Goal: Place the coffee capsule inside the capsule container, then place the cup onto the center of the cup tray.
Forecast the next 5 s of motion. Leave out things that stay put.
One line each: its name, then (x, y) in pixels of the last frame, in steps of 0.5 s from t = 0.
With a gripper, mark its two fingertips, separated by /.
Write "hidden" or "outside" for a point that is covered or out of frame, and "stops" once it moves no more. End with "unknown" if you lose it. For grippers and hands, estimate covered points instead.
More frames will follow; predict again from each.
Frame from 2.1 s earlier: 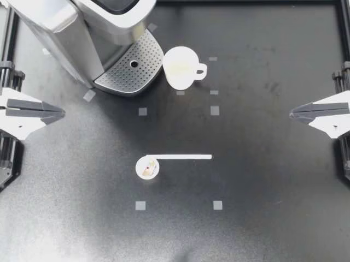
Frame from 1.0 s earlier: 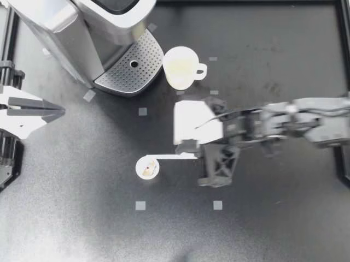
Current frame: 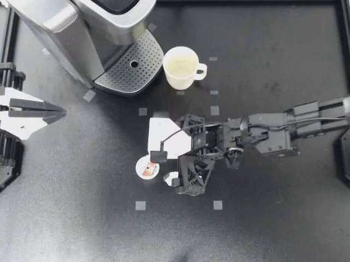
white coffee capsule with red label: (148, 168) (148, 168) (148, 167) (150, 164) (154, 161) (169, 154) (182, 152) (187, 151) (188, 151) (188, 151) (184, 147)
silver coffee machine lid: (115, 8) (115, 8) (115, 8) (115, 8) (115, 8) (115, 8) (115, 8) (115, 8) (115, 8) (110, 4) (103, 2)
robot's left gripper: (63, 113)/(63, 117) (63, 112)/(63, 116) (63, 113)/(63, 117) (63, 113)/(63, 117) (74, 109)/(74, 113) (119, 78)/(119, 81) (118, 49)/(119, 53) (135, 47)/(136, 50) (130, 29)/(130, 31) (123, 18)/(124, 21) outside
robot's right gripper: (164, 184)/(167, 144) (155, 188)/(157, 148) (144, 190)/(147, 150) (143, 181)/(145, 157) (149, 173)/(152, 148) (165, 166)/(168, 142) (177, 162)/(181, 138) (186, 161)/(189, 136) (186, 160)/(189, 136) (185, 160)/(188, 136) (182, 156)/(185, 131)

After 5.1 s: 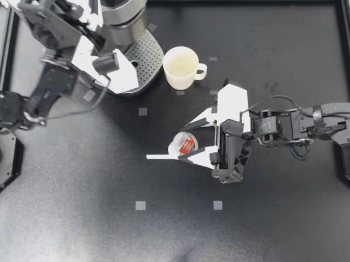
white coffee capsule with red label: (183, 146) (179, 125) (174, 104) (164, 52) (151, 7) (143, 6) (137, 9) (134, 10) (132, 10) stops
robot's right gripper: (181, 155)/(184, 130) (179, 137)/(182, 111) (176, 119)/(181, 92) (175, 51)/(185, 23) (147, 16)/outside (142, 14)/outside (134, 19)/outside (122, 27)/outside (132, 26)/outside (164, 52)/(179, 6) (192, 54)/(201, 20)

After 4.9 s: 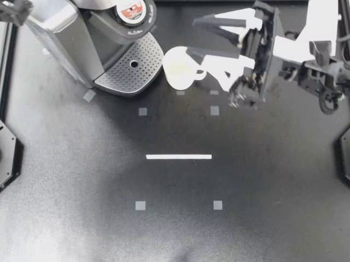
silver coffee machine lid: (95, 1) (99, 1) (102, 2) (111, 5) (114, 8) stops
robot's left gripper: outside outside outside (117, 3)/(119, 6) outside (89, 10)/(92, 14) (75, 12)/(77, 16) (70, 11)/(73, 15) (70, 11)/(73, 15) (72, 11)/(74, 15) (74, 12)/(76, 16)
robot's right gripper: (189, 50)/(200, 16) (208, 58)/(217, 23) (216, 60)/(225, 25) (228, 59)/(237, 24) (222, 43)/(233, 9) (221, 54)/(226, 23) (211, 71)/(213, 46) (207, 75)/(210, 49) (202, 78)/(205, 52) (199, 78)/(202, 58) (201, 70)/(202, 65)

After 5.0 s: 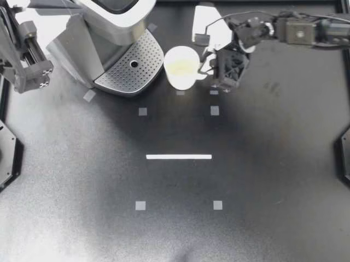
cream cup with handle: (183, 68) (166, 60) (149, 54) (141, 51) (137, 49) stops
robot's left gripper: (74, 12)/(76, 16) (75, 12)/(77, 16) (65, 11)/(68, 14) (65, 11)/(67, 15) (65, 12)/(68, 16) (66, 13)/(68, 17) outside outside outside outside outside
robot's right gripper: (201, 70)/(202, 65) (188, 63)/(188, 58) (169, 57)/(170, 52) (161, 54)/(161, 50) (155, 51)/(156, 47) (154, 60)/(158, 38) (174, 62)/(180, 37) (187, 80)/(190, 68) (187, 88)/(190, 77) stops

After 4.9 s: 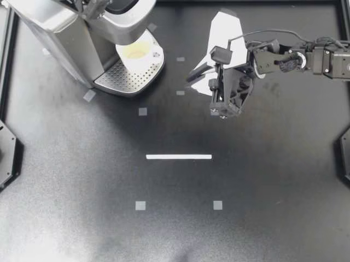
robot's left gripper: outside outside outside outside outside outside outside outside outside (140, 67)/(140, 71) (137, 85)/(137, 89)
robot's right gripper: (188, 87)/(190, 76) (187, 87)/(190, 76) (186, 85)/(188, 74) (186, 89)/(188, 78) (186, 89)/(188, 79) (185, 91)/(187, 80) (185, 91)/(187, 80) (185, 91)/(187, 81) (189, 91)/(192, 80) (191, 102)/(194, 90) (203, 100)/(206, 87)

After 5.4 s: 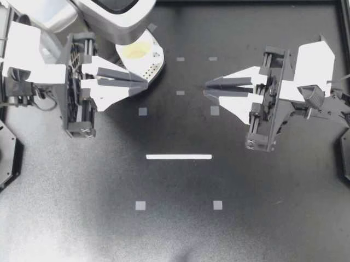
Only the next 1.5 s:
robot's left gripper: (143, 84)/(144, 87) (148, 86)/(148, 90) (146, 91)/(145, 94) (135, 91)/(135, 95)
robot's right gripper: (207, 94)/(211, 80) (209, 92)/(213, 80) (201, 97)/(205, 84) (197, 95)/(202, 83)

